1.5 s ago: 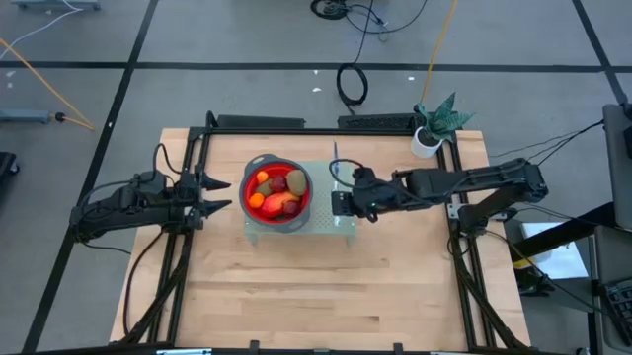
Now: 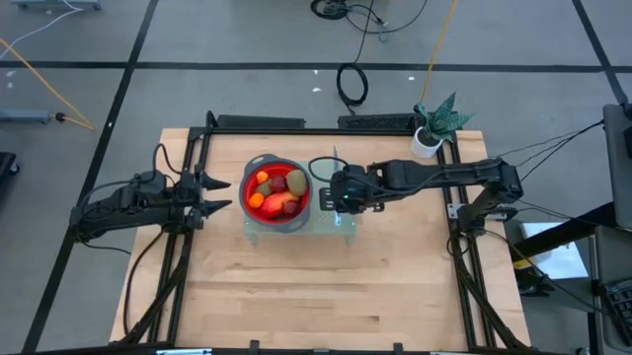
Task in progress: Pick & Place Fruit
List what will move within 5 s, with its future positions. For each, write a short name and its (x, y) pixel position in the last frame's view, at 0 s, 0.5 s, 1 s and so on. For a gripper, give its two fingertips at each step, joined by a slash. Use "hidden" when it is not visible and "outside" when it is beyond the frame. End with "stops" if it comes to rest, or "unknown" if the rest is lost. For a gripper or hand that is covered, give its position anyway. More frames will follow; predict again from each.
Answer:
robot's right gripper: (337, 208)/(339, 208) (331, 214)/(333, 214) (334, 213)/(337, 213) (334, 213)/(337, 213) (333, 211)/(337, 212) (332, 211)/(339, 211) (341, 202)/(342, 202) (351, 194)/(351, 194) (365, 198)/(365, 198) (389, 203)/(389, 203) (404, 196)/(404, 196)

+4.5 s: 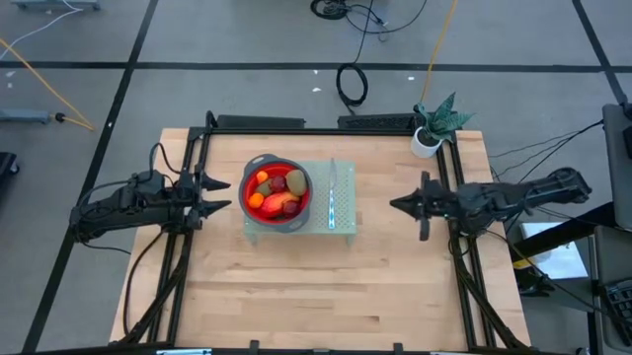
robot's left gripper: (231, 186)/(231, 202) (231, 190)/(230, 207) (244, 199)/(242, 214) (246, 202)/(243, 218) (246, 212)/(240, 227) (246, 197)/(245, 212) stops
robot's right gripper: (389, 203)/(389, 203) (404, 196)/(404, 196) (402, 200)/(402, 200) (396, 207)/(396, 207) stops

